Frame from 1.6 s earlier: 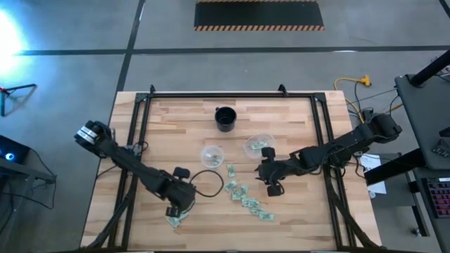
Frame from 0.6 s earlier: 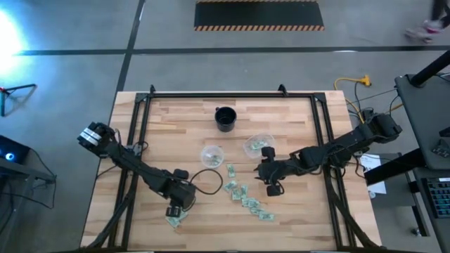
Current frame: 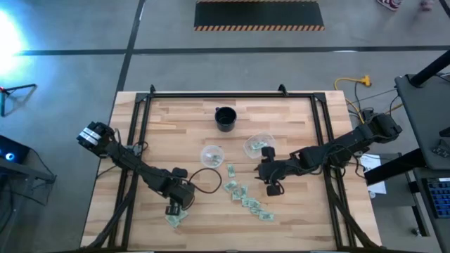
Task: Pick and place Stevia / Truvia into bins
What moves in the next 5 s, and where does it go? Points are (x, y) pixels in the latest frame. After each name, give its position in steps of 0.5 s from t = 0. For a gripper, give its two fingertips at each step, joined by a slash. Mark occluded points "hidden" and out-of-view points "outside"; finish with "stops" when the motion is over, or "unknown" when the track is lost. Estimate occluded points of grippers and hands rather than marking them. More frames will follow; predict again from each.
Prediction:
green sweetener packet: hidden hidden (206, 165) (217, 157) (215, 160) stops
robot's left gripper: (183, 196)/(183, 196) (187, 186)/(187, 187) (204, 157)/(204, 158) (210, 152)/(210, 152) (212, 150)/(212, 154) (208, 153)/(208, 158) (203, 157)/(203, 162) stops
robot's right gripper: (255, 177)/(254, 171) (255, 176)/(254, 170) (255, 176)/(254, 170) (255, 176)/(254, 170) (252, 176)/(252, 170) (246, 187)/(245, 181) (237, 193)/(235, 187) (235, 194)/(234, 190) (235, 189)/(235, 189) (239, 181)/(239, 181) (252, 147)/(252, 147)

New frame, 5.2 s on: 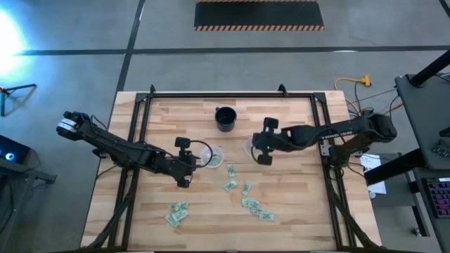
green sweetener packet: (181, 206) (181, 206) (181, 206) (181, 206) hidden hidden hidden hidden hidden hidden (217, 161)
robot's left gripper: (200, 158)/(200, 163) (200, 158)/(200, 163) (195, 168)/(194, 173) (186, 188)/(186, 193) (186, 202)/(185, 208) (183, 202)/(182, 207) (184, 202)/(183, 208) (182, 200)/(182, 205) (183, 199)/(183, 200) (197, 174)/(197, 174) (210, 156)/(210, 156)
robot's right gripper: (256, 140)/(256, 140) (258, 140)/(259, 139) (257, 142)/(259, 136) (254, 154)/(255, 148) (253, 159)/(254, 154) stops

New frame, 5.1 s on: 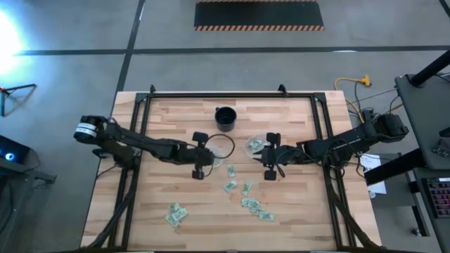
robot's left gripper: (212, 155)/(212, 155) (213, 154)/(213, 157) (210, 155)/(209, 159) (198, 165)/(198, 169) (196, 164)/(196, 169) (196, 164)/(196, 168) (197, 163)/(197, 168) (197, 163)/(197, 168) (197, 163)/(197, 168) (197, 163)/(197, 168) (192, 176)/(191, 180)
robot's right gripper: (253, 157)/(253, 155) (253, 158)/(253, 155) (252, 180)/(251, 177) (244, 190)/(241, 183) (246, 192)/(242, 185) (249, 192)/(245, 185) (249, 189)/(247, 187) (250, 183)/(249, 182) (251, 152)/(251, 151) (259, 141)/(259, 138) (256, 142)/(257, 136)

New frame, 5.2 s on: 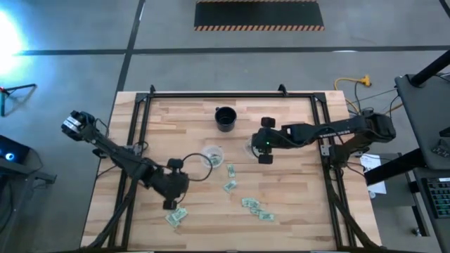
green sweetener packet: (174, 209) hidden hidden hidden hidden hidden hidden hidden (217, 162) hidden (214, 159)
robot's left gripper: (187, 186)/(186, 190) (178, 204)/(178, 207) (174, 205)/(173, 209) (174, 204)/(173, 209) (174, 204)/(173, 208) (174, 205)/(174, 205) (176, 195)/(176, 195) (199, 164)/(199, 164) (212, 152)/(212, 152) (214, 151)/(213, 155) (210, 161)/(209, 166)
robot's right gripper: (254, 144)/(255, 138) (246, 162)/(245, 155) (245, 167)/(245, 158) (245, 167)/(244, 158) (245, 167)/(244, 158) (245, 167)/(244, 158) (245, 167)/(244, 158) (245, 167)/(244, 158) (246, 168)/(245, 160) (247, 173)/(246, 164) (242, 189)/(239, 181)

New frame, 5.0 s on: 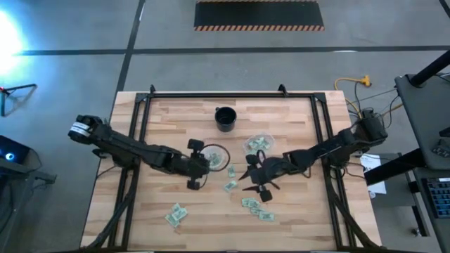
green sweetener packet: (230, 186) (230, 186) (230, 186) (230, 186) hidden hidden hidden hidden (253, 148) stops
robot's left gripper: (210, 161)/(209, 166) (198, 172)/(198, 177) (191, 176)/(191, 182) (191, 176)/(191, 181) (191, 176)/(191, 181) (191, 176)/(191, 181) (191, 176)/(191, 181) (191, 176)/(191, 181) (182, 198)/(181, 204) (182, 213)/(181, 218) (181, 219)/(180, 224)
robot's right gripper: (242, 189)/(239, 181) (232, 191)/(229, 183) (230, 191)/(227, 185) (231, 188)/(229, 185) (231, 185)/(231, 185) (241, 170)/(241, 170) (258, 144)/(258, 143) (259, 142)/(259, 139) (256, 144)/(257, 137) (250, 157)/(249, 150) (249, 162)/(248, 155)

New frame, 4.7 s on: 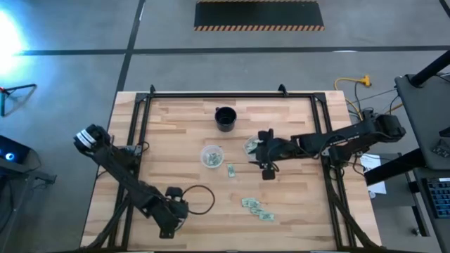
robot's left gripper: (182, 216)/(181, 221) (179, 217)/(178, 222) (176, 215)/(175, 220) (176, 214)/(175, 219) (177, 214)/(176, 218) (177, 214)/(177, 214) (183, 207)/(183, 207) (183, 209)/(183, 212) (184, 205)/(181, 215) stops

